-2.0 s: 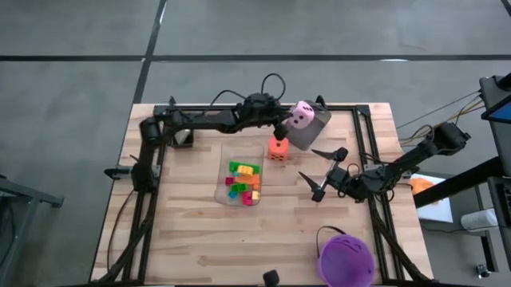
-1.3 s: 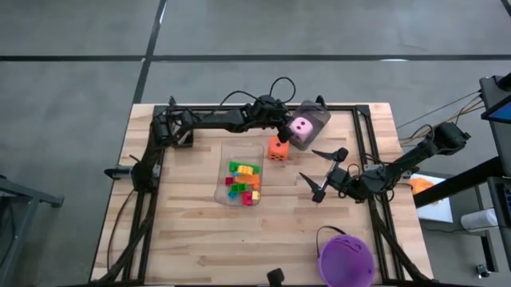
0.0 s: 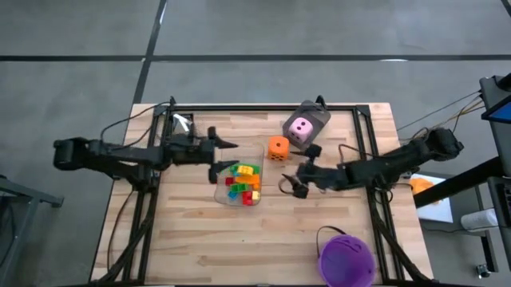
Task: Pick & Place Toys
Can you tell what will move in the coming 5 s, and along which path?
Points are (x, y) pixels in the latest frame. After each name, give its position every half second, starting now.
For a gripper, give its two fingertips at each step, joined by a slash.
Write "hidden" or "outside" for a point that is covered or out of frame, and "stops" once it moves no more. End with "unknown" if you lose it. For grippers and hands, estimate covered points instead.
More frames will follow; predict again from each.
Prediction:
orange die: (278, 148) (278, 148) (278, 147) (280, 155) (282, 163) (285, 168) (291, 169) (302, 140) (319, 112) (316, 111) (313, 116)
robot's left gripper: (238, 146)/(240, 160) (227, 148)/(228, 162) stops
robot's right gripper: (283, 173)/(290, 153) (276, 164)/(280, 145) (274, 160)/(277, 144) (278, 157)/(279, 153) (285, 166)/(285, 163) (290, 172)/(290, 170) (298, 175)/(298, 173) (311, 145)/(311, 144) (323, 118)/(324, 117) (318, 114)/(319, 114) (310, 116)/(315, 113)

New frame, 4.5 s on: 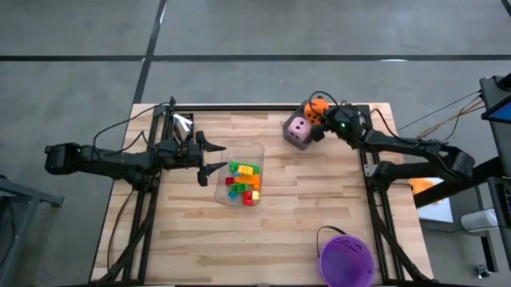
robot's left gripper: (227, 149)/(228, 163) (227, 149)/(228, 163) (227, 150)/(228, 164) (227, 153)/(228, 166) (212, 164)/(208, 179) (203, 162)/(201, 176) (202, 158)/(202, 172) (202, 157)/(202, 171) (202, 159)/(201, 173) stops
robot's right gripper: (318, 114)/(319, 114) (310, 116)/(315, 113) (307, 114)/(319, 106) (296, 159)/(298, 142) (313, 185)/(312, 166) (320, 189)/(318, 170) (333, 189)/(329, 172) (327, 177)/(329, 160) (328, 189)/(327, 171) (326, 184)/(325, 167) (323, 175)/(323, 159)

